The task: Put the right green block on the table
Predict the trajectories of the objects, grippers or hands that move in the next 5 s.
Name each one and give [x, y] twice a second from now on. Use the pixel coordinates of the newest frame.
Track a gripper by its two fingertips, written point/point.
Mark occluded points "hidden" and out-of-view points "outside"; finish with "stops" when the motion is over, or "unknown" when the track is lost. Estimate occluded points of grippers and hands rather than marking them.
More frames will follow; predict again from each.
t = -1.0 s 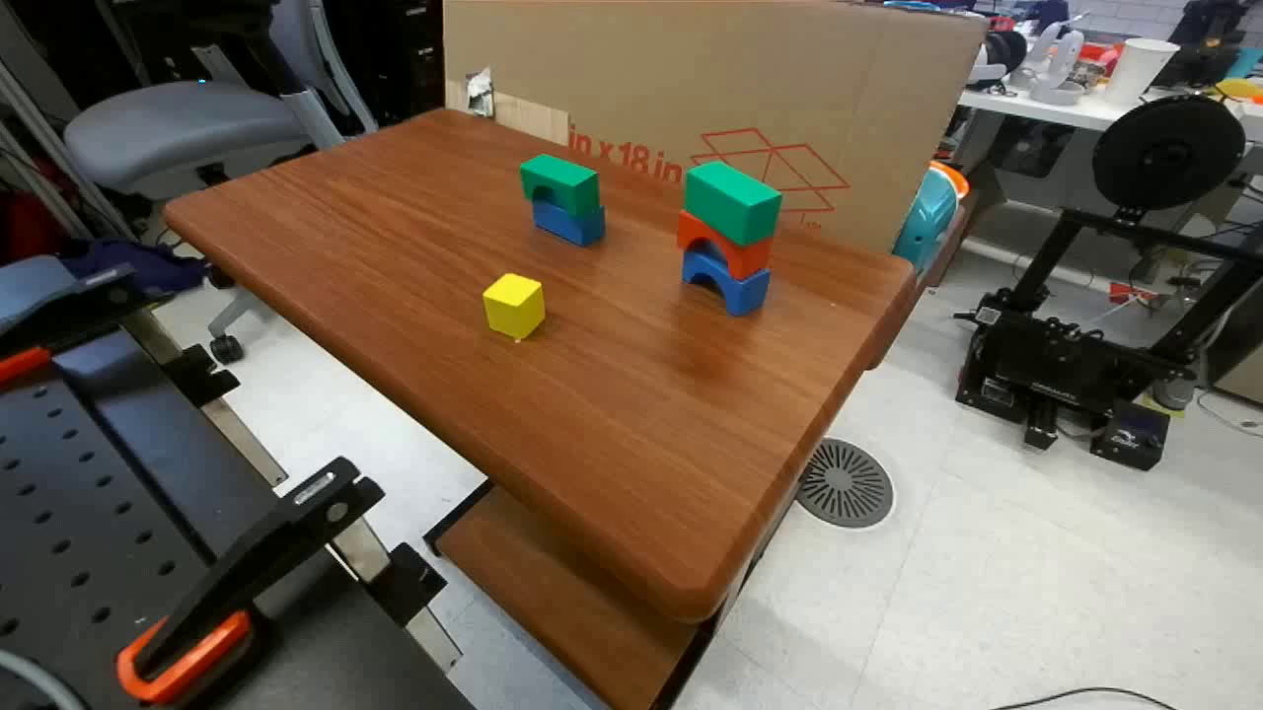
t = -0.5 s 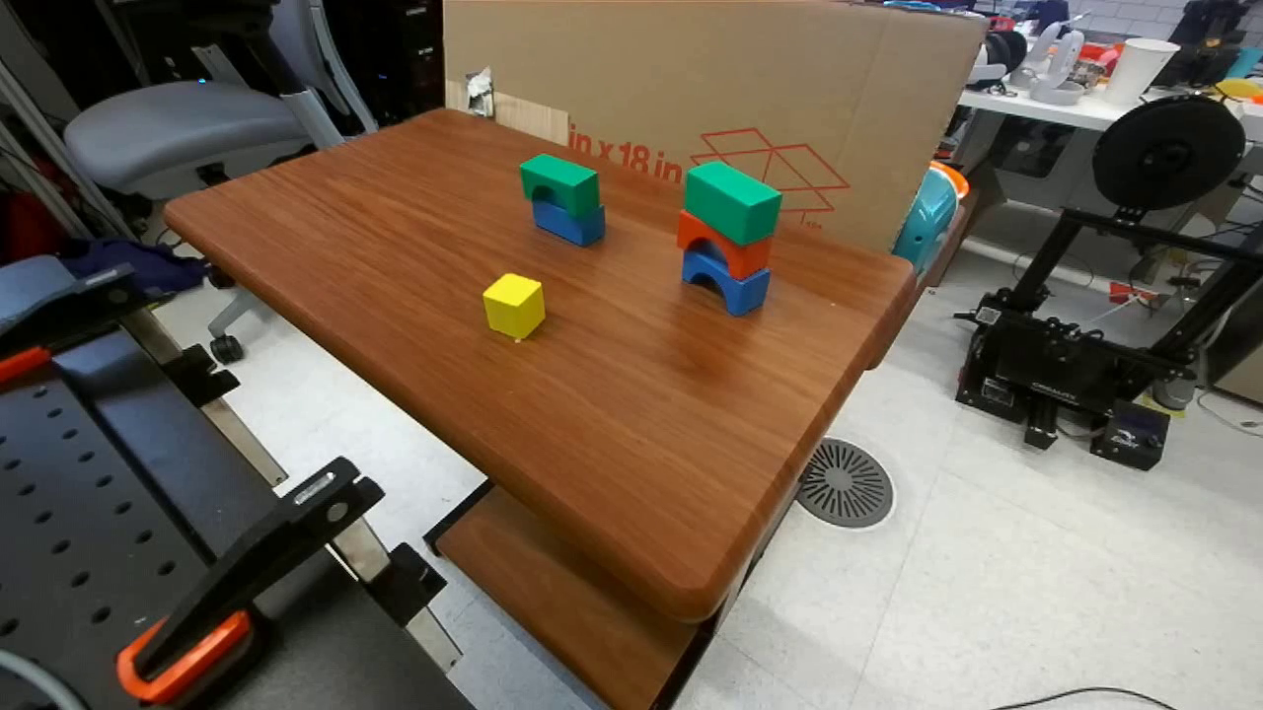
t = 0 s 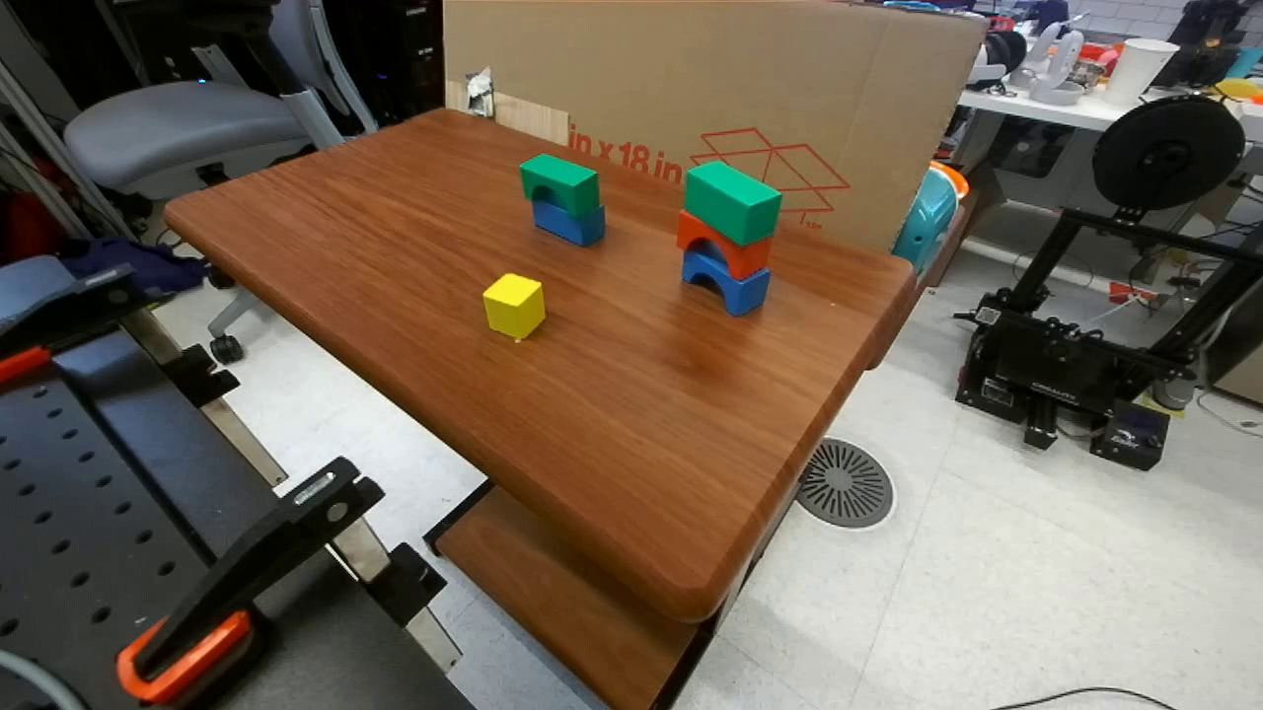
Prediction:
green rectangular block: [732, 201] [732, 201] [732, 201] [732, 201] [732, 201] [732, 201] [732, 201] [732, 201] [706, 167] [615, 154] [492, 199]
gripper: outside outside [588, 78]/[476, 50] [729, 150]/[613, 113] [758, 208]/[648, 164] [791, 228]/[674, 181] [786, 233]/[677, 189] [772, 231]/[695, 200] [761, 201]/[680, 175] [652, 149]/[576, 135] [523, 210]/[453, 203]

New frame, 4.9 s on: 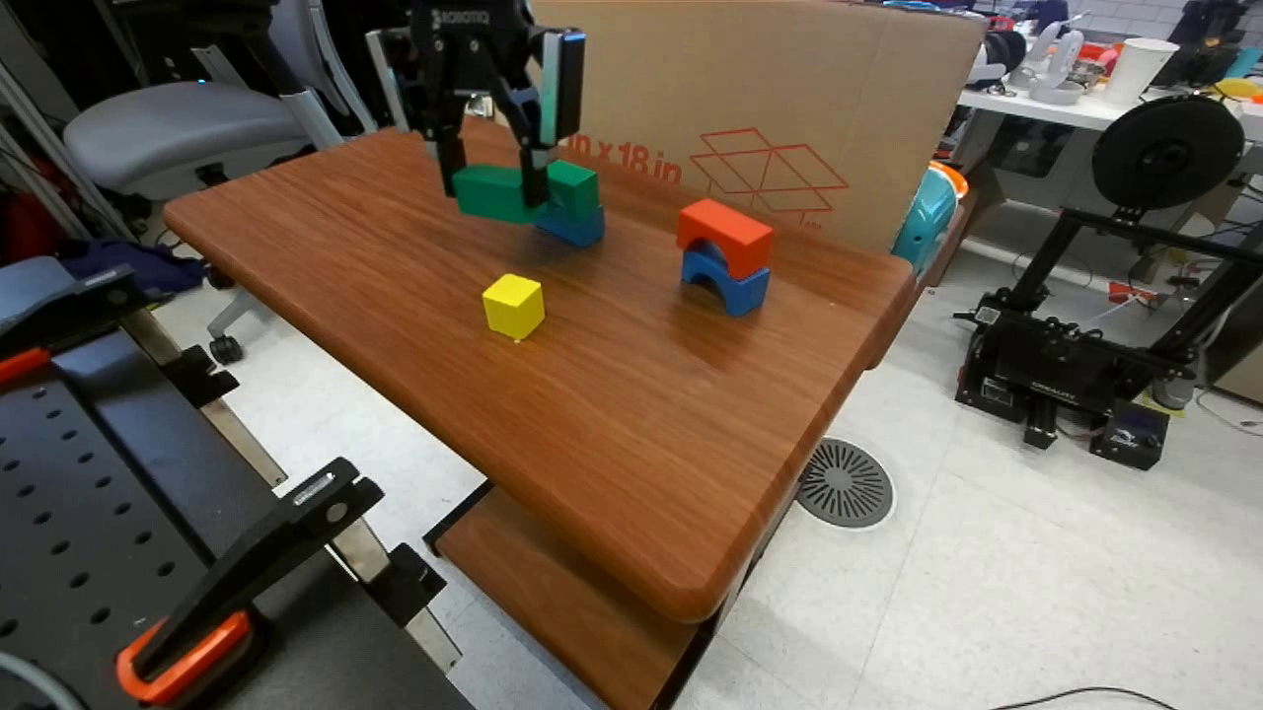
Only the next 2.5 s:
green rectangular block: [497, 193] [458, 233] [457, 251] [468, 260] stops
gripper: [536, 203]/[466, 195] [486, 245]/[416, 237] [491, 260]/[422, 250] [501, 276]/[433, 266] [516, 271]/[423, 257] [495, 212]/[397, 189]

